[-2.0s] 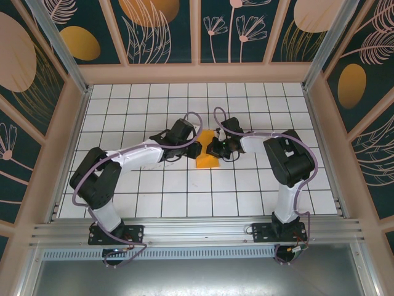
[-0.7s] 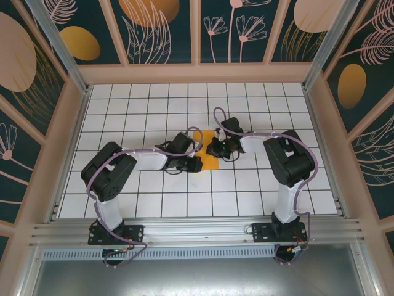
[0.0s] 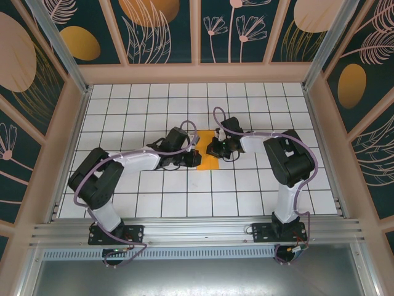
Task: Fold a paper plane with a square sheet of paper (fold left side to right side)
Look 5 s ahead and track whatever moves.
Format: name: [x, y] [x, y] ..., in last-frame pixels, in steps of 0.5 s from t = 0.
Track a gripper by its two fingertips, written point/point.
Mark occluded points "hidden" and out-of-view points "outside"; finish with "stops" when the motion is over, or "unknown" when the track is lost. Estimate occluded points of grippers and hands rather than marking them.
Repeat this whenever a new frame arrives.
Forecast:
robot's left gripper: [201, 161]/[201, 161] [198, 165]/[199, 165] [199, 165]/[199, 165] [199, 165]/[199, 165] [199, 165]/[199, 165] [199, 164]/[200, 165] [199, 165]/[200, 165] [199, 164]/[200, 164] [198, 167]/[199, 167] [196, 167]/[197, 167] [190, 160]/[194, 160]
robot's right gripper: [207, 153]/[207, 153] [207, 153]/[207, 153] [205, 155]/[205, 155] [202, 159]/[202, 159] [206, 157]/[206, 157] [216, 150]/[216, 150] [214, 144]/[214, 144] [208, 153]/[208, 153] [208, 153]/[208, 153] [208, 153]/[208, 153] [207, 144]/[214, 146]

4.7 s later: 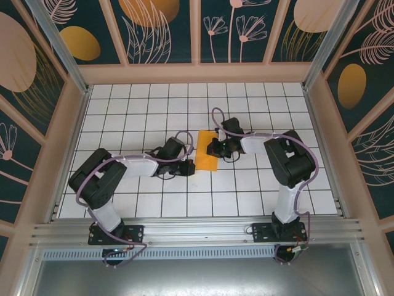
orange paper sheet: [207, 150] [207, 151] [206, 151] [205, 152] [203, 135] [200, 118] [198, 101] [198, 103] [197, 109] [190, 131] [195, 144]
robot's left gripper: [194, 170]/[194, 170] [192, 152]/[199, 152] [201, 151]/[201, 151] [197, 152]/[197, 152] [195, 150]/[197, 150] [174, 126]/[187, 125] [189, 119]/[192, 121] [190, 118]/[190, 118] [194, 123]/[194, 123] [185, 146]/[186, 146] [196, 152]/[196, 152]
robot's right gripper: [207, 153]/[208, 153] [215, 139]/[225, 143] [218, 144]/[228, 148] [209, 150]/[218, 155] [205, 149]/[207, 150] [218, 120]/[218, 120] [204, 109]/[204, 109] [205, 109]/[206, 108] [248, 109]/[267, 115] [261, 120]/[284, 128] [261, 122]/[284, 130]

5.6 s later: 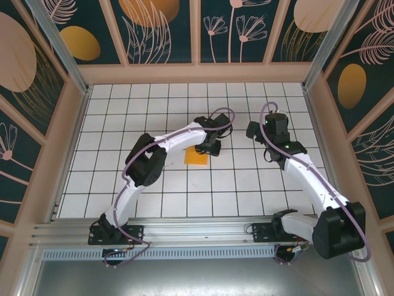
robot's left gripper: [203, 150]/[212, 152] [184, 133]/[195, 130] [180, 142]/[188, 138] [183, 146]/[191, 142] [187, 147]/[195, 142] [188, 150]/[196, 147] [192, 150]/[192, 149] [193, 153]/[194, 153] [194, 153]/[195, 153] [194, 154]/[195, 153] [184, 141]/[189, 138]
robot's right gripper: [254, 127]/[275, 133] [225, 134]/[233, 137] [203, 130]/[207, 131] [206, 134]/[210, 136] [206, 134]/[209, 135] [206, 134]/[209, 135] [203, 133]/[212, 134] [200, 155]/[215, 147] [194, 175]/[206, 161] [192, 163]/[195, 159] [195, 164]/[195, 164]

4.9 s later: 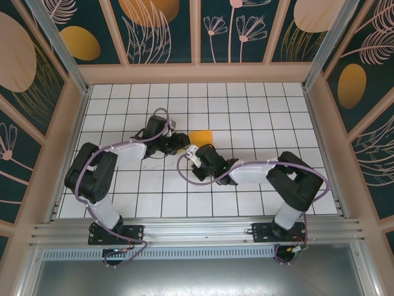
robot's left gripper: [185, 147]/[190, 143] [197, 132]/[199, 131] [202, 141]/[203, 141] [202, 142]/[203, 141] [202, 141]/[203, 141] [202, 141]/[203, 141] [202, 141]/[203, 141] [202, 134]/[205, 133] [195, 136]/[196, 136] [202, 144]/[204, 144] [199, 152]/[201, 151]
robot's right gripper: [195, 164]/[195, 164] [195, 163]/[195, 163] [198, 160]/[198, 160] [205, 156]/[205, 156] [208, 151]/[208, 151] stops

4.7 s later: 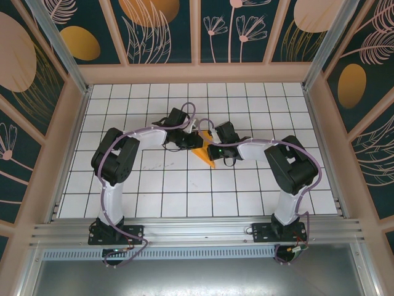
robot's left gripper: [202, 146]/[203, 146] [198, 153]/[200, 153] [198, 153]/[199, 153] [198, 153]/[199, 153] [198, 153]/[199, 153] [198, 153]/[199, 153] [198, 153]/[199, 153] [198, 153]/[199, 153] [198, 153]/[200, 152] [201, 151]/[202, 150] [205, 159]/[205, 159]
robot's right gripper: [210, 152]/[210, 152] [209, 152]/[210, 152] [208, 150]/[212, 150] [206, 152]/[207, 152] [207, 162]/[208, 162] [209, 165]/[209, 165] [213, 168]/[213, 168] [212, 162]/[212, 162] stops

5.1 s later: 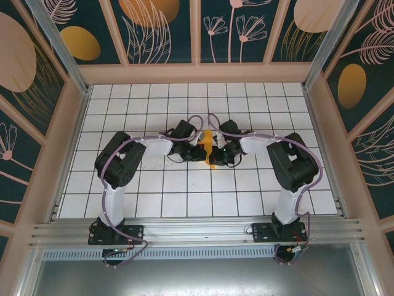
robot's left gripper: [205, 158]/[205, 158] [197, 153]/[198, 152] [182, 143]/[185, 142] [180, 148]/[187, 145] [189, 153]/[197, 149] [195, 149]/[201, 146] [198, 145]/[202, 143] [199, 142]/[202, 141] [198, 142]/[203, 139] [186, 131]/[193, 127] [194, 146]/[200, 144]
robot's right gripper: [211, 164]/[211, 164] [211, 164]/[211, 164] [210, 163]/[212, 163] [210, 147]/[221, 146] [213, 150]/[215, 149] [214, 149]/[216, 149] [210, 144]/[223, 141] [204, 160]/[215, 156] [207, 157]/[212, 155] [207, 156]/[207, 156] [208, 156]/[208, 156]

